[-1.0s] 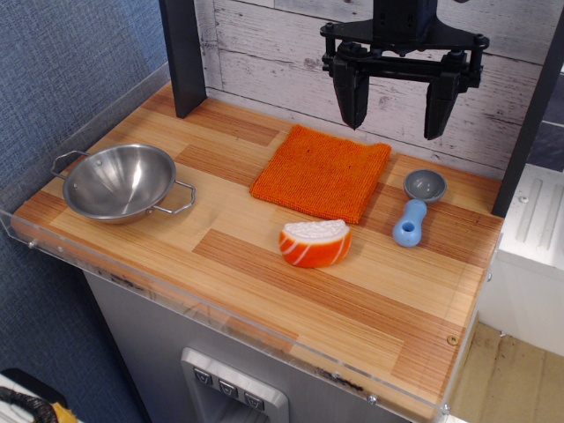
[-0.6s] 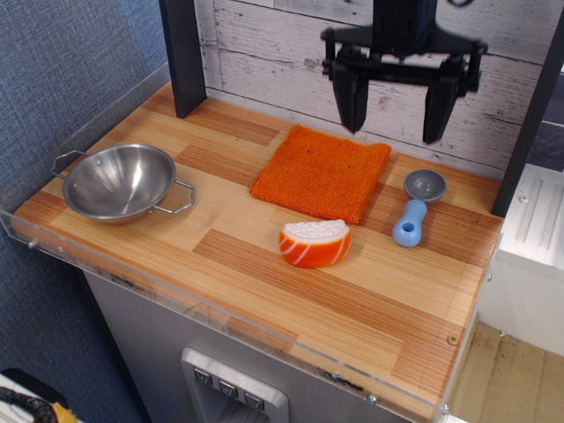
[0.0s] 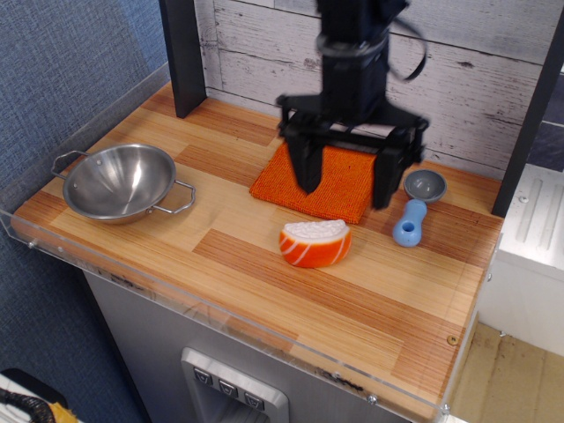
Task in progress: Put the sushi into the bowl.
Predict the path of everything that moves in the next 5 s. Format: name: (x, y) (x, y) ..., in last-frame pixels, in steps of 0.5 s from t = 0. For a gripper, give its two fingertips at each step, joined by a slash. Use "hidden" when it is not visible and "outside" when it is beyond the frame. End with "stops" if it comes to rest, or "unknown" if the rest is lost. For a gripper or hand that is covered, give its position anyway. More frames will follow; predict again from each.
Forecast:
orange and white salmon sushi: (315, 243) (315, 243) (315, 243) (317, 248) (311, 258) (310, 260) (308, 263) (307, 271) (306, 272) (282, 249) (248, 210)
black robot gripper: (308, 193)/(380, 209) (292, 194)/(348, 214) (304, 204)/(352, 229) (332, 226)/(379, 260) (319, 239)/(366, 271) (306, 238)/(350, 271) (295, 242)/(336, 278) (289, 255)/(327, 287) (291, 260)/(320, 284) (264, 241)/(304, 253) (224, 207)/(276, 211)

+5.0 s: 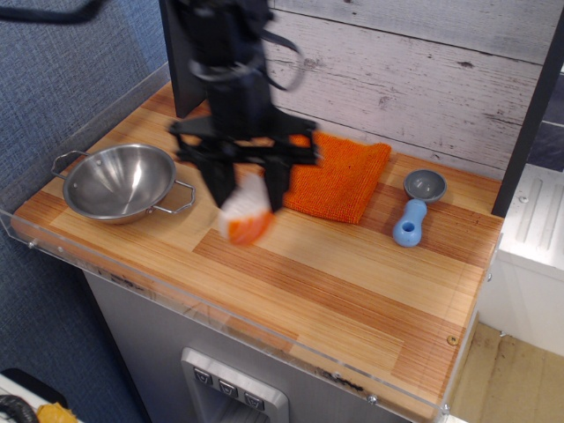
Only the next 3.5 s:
orange and white salmon sushi: (248, 210) (175, 179) (160, 152) (128, 166) (121, 191) stops
black robot gripper: (224, 207)/(276, 211) (153, 176)/(198, 181) (140, 146)/(180, 154) (107, 161)/(147, 168) (85, 175)/(132, 177) (91, 166)/(149, 167) (158, 108)/(223, 109) (306, 115)/(375, 127)

